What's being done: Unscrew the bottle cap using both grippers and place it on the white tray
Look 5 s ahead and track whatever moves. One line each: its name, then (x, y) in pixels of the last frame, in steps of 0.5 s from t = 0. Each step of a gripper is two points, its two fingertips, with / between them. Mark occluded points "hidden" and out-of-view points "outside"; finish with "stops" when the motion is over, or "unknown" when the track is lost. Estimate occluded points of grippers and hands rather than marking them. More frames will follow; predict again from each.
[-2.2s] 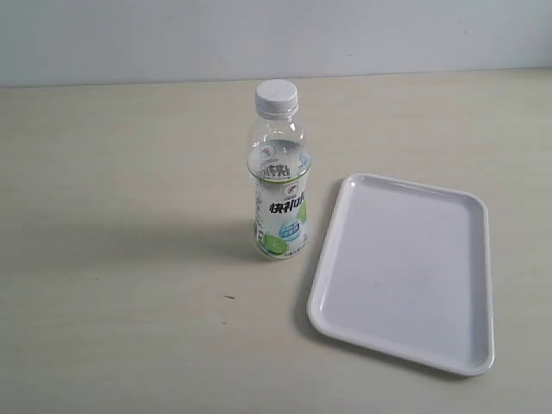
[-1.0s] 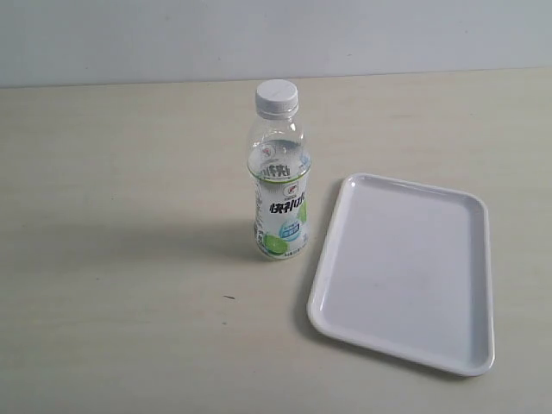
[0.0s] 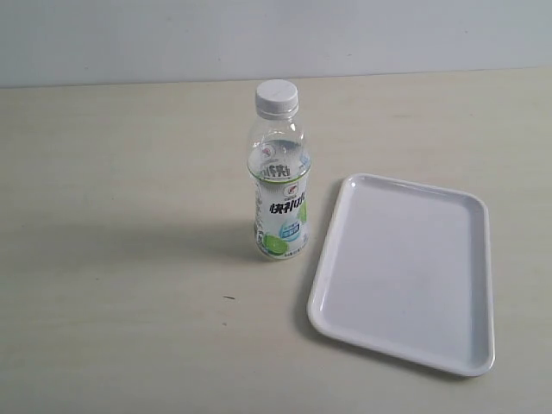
robot's left gripper: outside outside outside (71, 166)/(71, 166) (46, 158)/(47, 158) (53, 37)/(54, 37) (189, 172)/(189, 173) (205, 206)/(207, 215) (215, 188)/(225, 232) (241, 190)/(253, 235) (242, 192)/(253, 238)

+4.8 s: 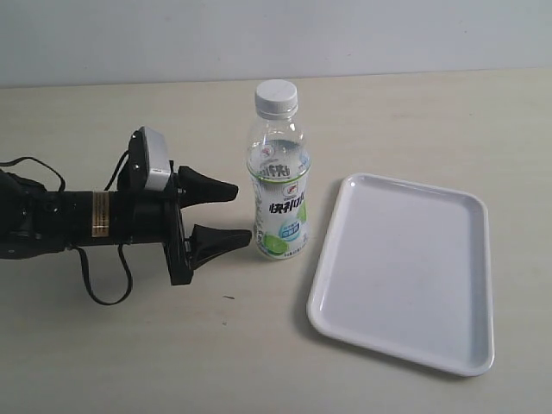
robot's left gripper: (241, 191)/(253, 236) (247, 187)/(260, 232) (261, 195)/(276, 241) (264, 185)/(280, 232) (277, 180)/(297, 235) (282, 172)/(305, 224) (286, 174)/(311, 226) (288, 177)/(313, 226) (293, 179)/(318, 228) (298, 179)/(322, 229) (299, 181)/(322, 231)

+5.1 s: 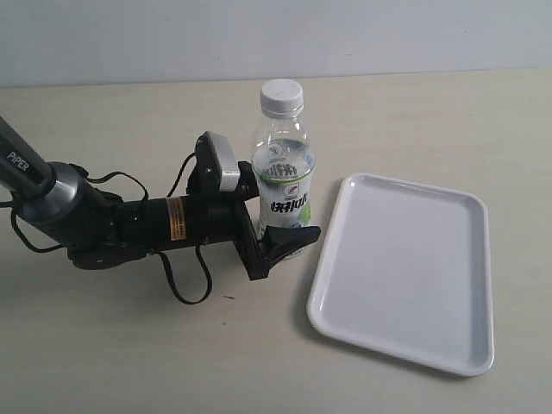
robot's right gripper: outside outside outside outside outside outside (448, 94)/(490, 88) (336, 84)/(373, 66) (322, 69)/(338, 61) outside (379, 83)/(416, 70)

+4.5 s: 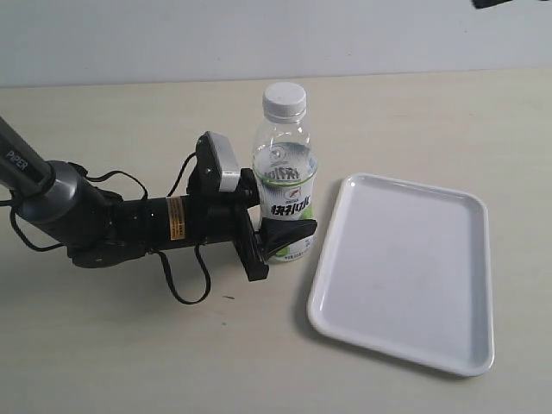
robot's right gripper: outside (379, 83)/(416, 70) (303, 85)/(341, 64) (273, 98)/(314, 78) (256, 99)/(297, 82) (256, 109)/(295, 92) (263, 108)/(292, 93) (272, 116)/(282, 87) (277, 120)/(270, 85) (246, 83)/(282, 61) (258, 95)/(308, 89)

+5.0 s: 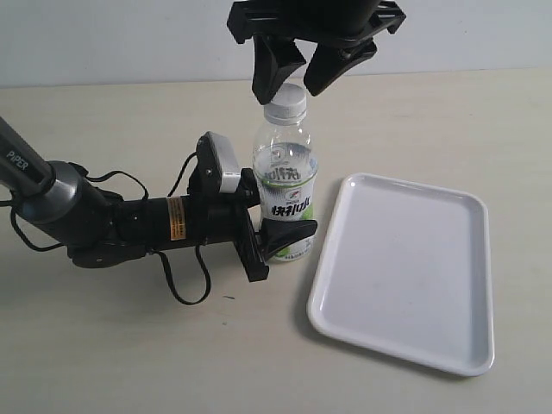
robot's right gripper: (258, 95)/(308, 89) (259, 97)/(309, 91) (257, 104)/(305, 93) (264, 104)/(304, 91) (264, 108)/(298, 94) (280, 121)/(281, 86) (276, 123)/(276, 75) (263, 91)/(320, 67) (260, 109)/(314, 87) (266, 105)/(301, 92) (275, 115)/(292, 88)

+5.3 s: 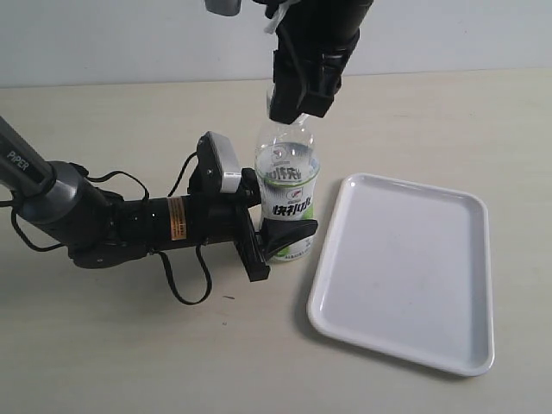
white bottle cap: (288, 99) (298, 98) (296, 98) (294, 98) (294, 98) (294, 98) (294, 98) (292, 95) (299, 81) (382, 81) (439, 182)
robot's right gripper: (282, 119)/(284, 85) (292, 114)/(292, 78) (289, 115)/(289, 79) (285, 112)/(288, 63) (259, 96)/(309, 71) (257, 110)/(310, 93) (267, 108)/(303, 95) (280, 118)/(286, 86) (293, 108)/(291, 72) (353, 18)/outside (408, 199)/(434, 178)

